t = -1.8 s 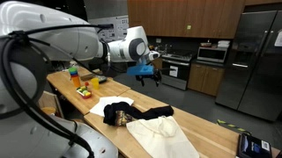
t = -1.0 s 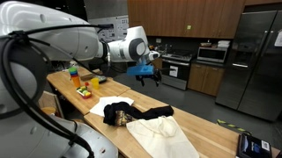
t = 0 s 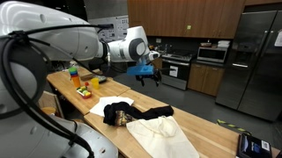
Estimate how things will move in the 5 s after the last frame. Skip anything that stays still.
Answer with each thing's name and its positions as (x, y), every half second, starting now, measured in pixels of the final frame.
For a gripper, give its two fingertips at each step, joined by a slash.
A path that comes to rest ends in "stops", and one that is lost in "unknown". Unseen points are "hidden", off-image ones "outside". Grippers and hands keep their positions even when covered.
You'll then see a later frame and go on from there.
gripper: (157, 86)/(144, 86) (157, 86)/(144, 86) (157, 86)/(144, 86) (157, 86)/(144, 86) (157, 86)/(144, 86) (157, 86)/(144, 86) (157, 86)/(144, 86) (157, 86)/(144, 86) (157, 86)/(144, 86) (161, 89)/(147, 89) (192, 100)/(170, 100)

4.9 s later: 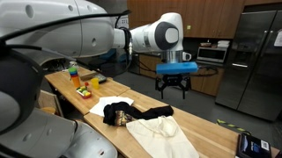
gripper: (183, 99)/(164, 99) (200, 84)/(176, 89) (154, 70)/(132, 78) (148, 72)/(126, 79) (146, 63)/(119, 74) (131, 19)/(96, 29) (131, 10)/(97, 19) (130, 10)/(96, 19) (131, 11)/(97, 20) (146, 36)/(118, 46) (154, 68)/(130, 75)

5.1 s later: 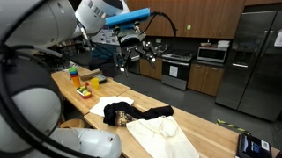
gripper: (154, 70)/(130, 78) (158, 73)/(137, 84) (159, 71)/(138, 82) (150, 84)/(133, 90) (160, 96)/(148, 99) (162, 108)/(151, 113) (159, 107)/(148, 110) (142, 100)/(135, 97) stops

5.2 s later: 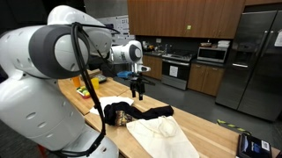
cream cloth tote bag: (161, 140) (161, 140) (161, 140) (161, 140) (161, 140) (163, 140) (165, 141) (166, 141) (164, 134) (173, 132) (186, 133)
gripper: (141, 100)/(135, 98) (147, 103)/(141, 99) (150, 112)/(144, 107) (147, 118)/(142, 113) (144, 122)/(139, 117) (144, 125)/(140, 120) (144, 126)/(142, 123) (147, 123)/(146, 123) (150, 109)/(150, 109) (171, 96)/(171, 96) (210, 126)/(209, 125)

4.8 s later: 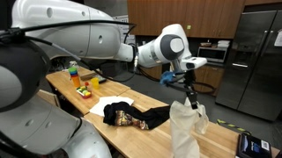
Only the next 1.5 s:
gripper: (195, 108)/(195, 108) (215, 146)/(214, 144) (204, 145)/(202, 138) (204, 145)/(203, 138)

